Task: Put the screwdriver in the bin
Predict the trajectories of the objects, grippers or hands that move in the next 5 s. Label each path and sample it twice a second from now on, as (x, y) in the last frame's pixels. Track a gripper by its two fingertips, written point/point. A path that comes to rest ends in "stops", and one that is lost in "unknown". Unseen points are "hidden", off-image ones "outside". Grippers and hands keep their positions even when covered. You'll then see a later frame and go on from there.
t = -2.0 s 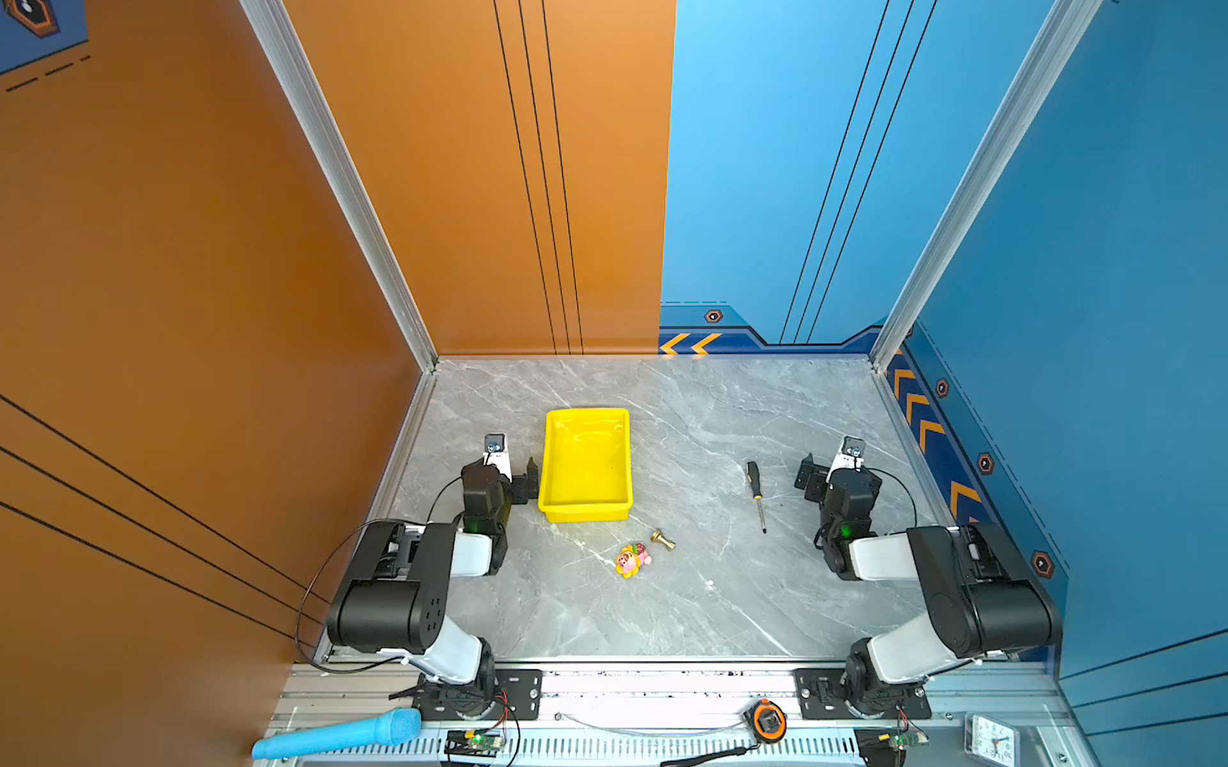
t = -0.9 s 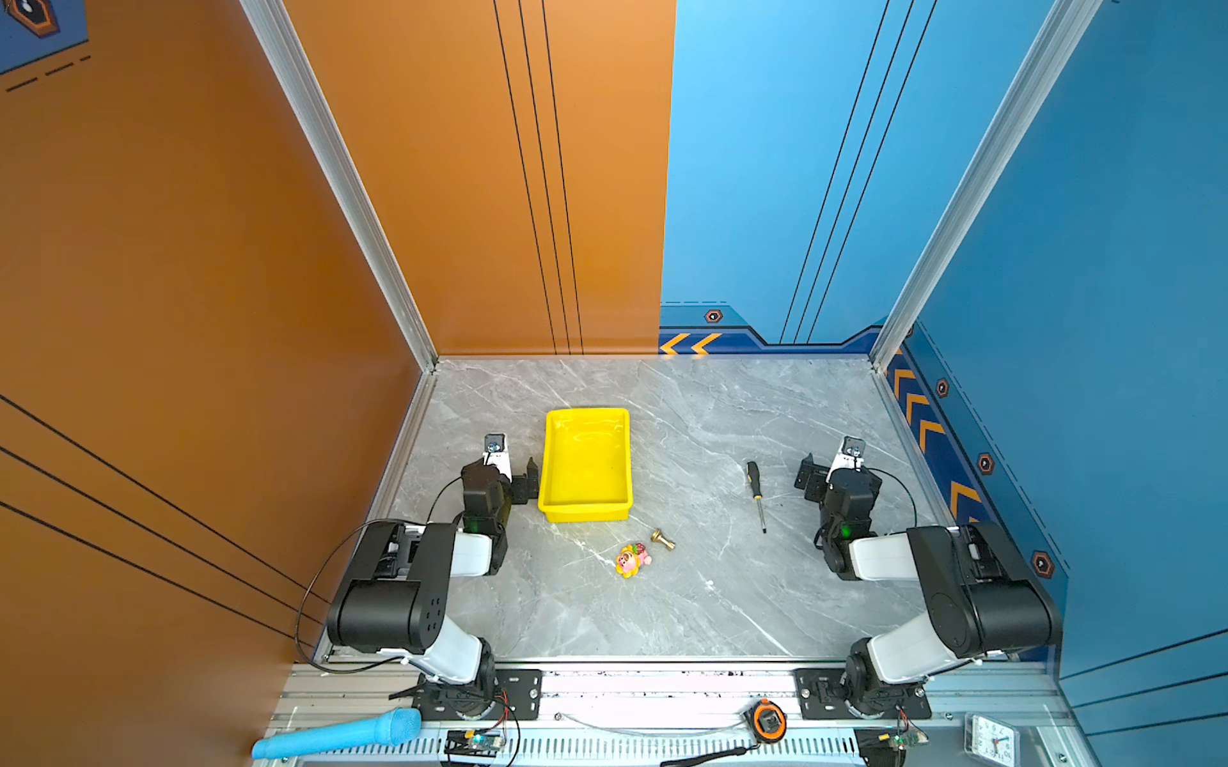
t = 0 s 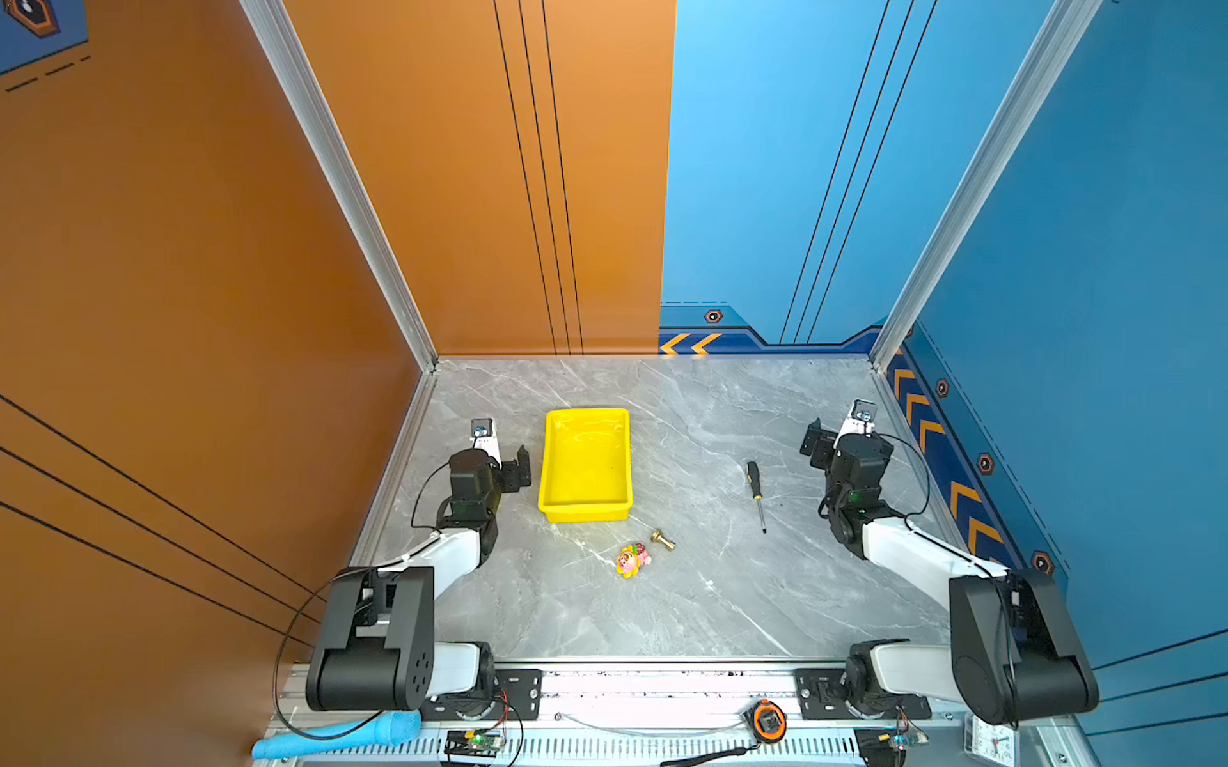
black-handled screwdriver: (756, 491) (756, 491) (756, 491) (756, 491) (756, 491) (756, 491) (754, 491) (735, 486) (670, 454) (635, 463) (618, 464)
robot's left gripper: (475, 451)/(522, 449) (483, 460)/(529, 449) (520, 472)/(565, 465) (541, 477)/(587, 475) (542, 476)/(589, 475) (539, 474)/(587, 473) (539, 475)/(586, 474) (545, 473)/(592, 472) (575, 436)/(613, 424) (590, 427)/(620, 416) (595, 438)/(621, 429)
robot's right gripper: (818, 422)/(870, 434) (812, 406)/(863, 424) (752, 458)/(799, 466) (736, 465)/(775, 469) (738, 471)/(764, 473) (742, 479)/(767, 481) (740, 486)/(754, 487) (734, 488)/(741, 489) (662, 447)/(668, 446) (618, 457)/(624, 456) (609, 451)/(615, 450)

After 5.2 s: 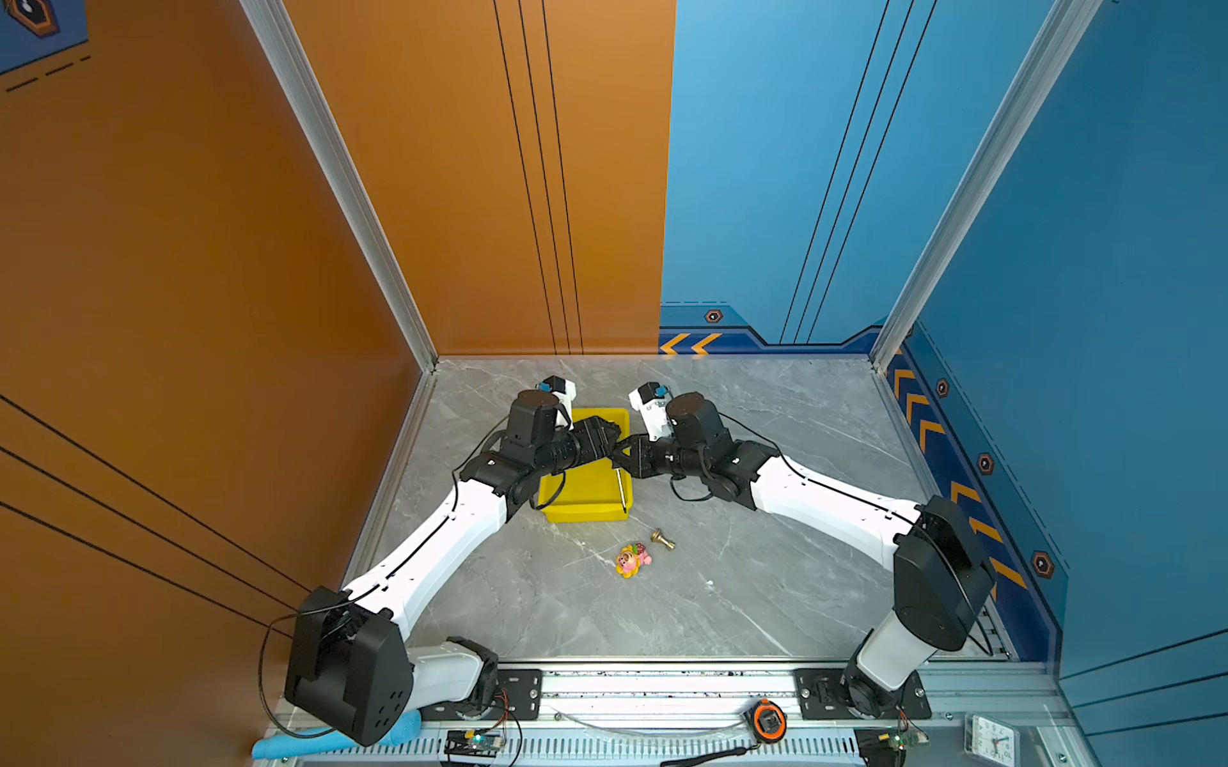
black-handled screwdriver: (616, 462) (613, 462) (602, 467) (584, 459) (581, 458) (587, 466) stops
robot's left gripper: (597, 438)/(620, 430) (603, 437)/(616, 431) (605, 438)/(614, 434) (570, 432)/(581, 430) (581, 432)/(592, 431) (584, 447)/(594, 447) (583, 452)/(593, 451) (577, 453)/(599, 451) (557, 414)/(603, 410) (505, 463)/(555, 462) (472, 484)/(522, 478)
robot's right gripper: (608, 452)/(614, 451) (603, 455)/(610, 454) (601, 457)/(611, 456) (621, 451)/(653, 449) (685, 443)/(728, 445) (718, 431)/(762, 438) (724, 429)/(768, 437) (738, 428)/(783, 437) (757, 429)/(804, 439) (800, 456)/(851, 472) (838, 487)/(892, 509)

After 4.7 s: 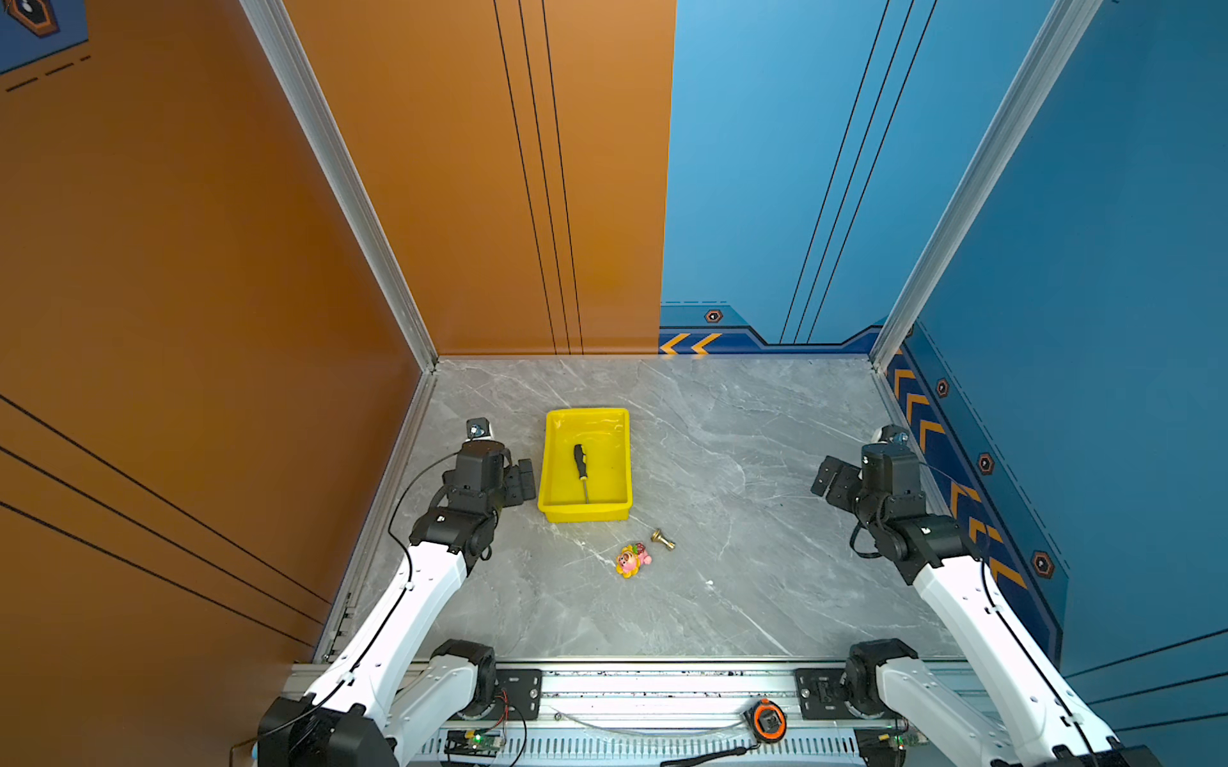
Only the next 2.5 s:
robot's right gripper: (822, 467)/(874, 488) (837, 495)/(891, 512) (815, 491)/(868, 498) (803, 471)/(852, 477) (796, 461)/(844, 465) (798, 455)/(845, 461)

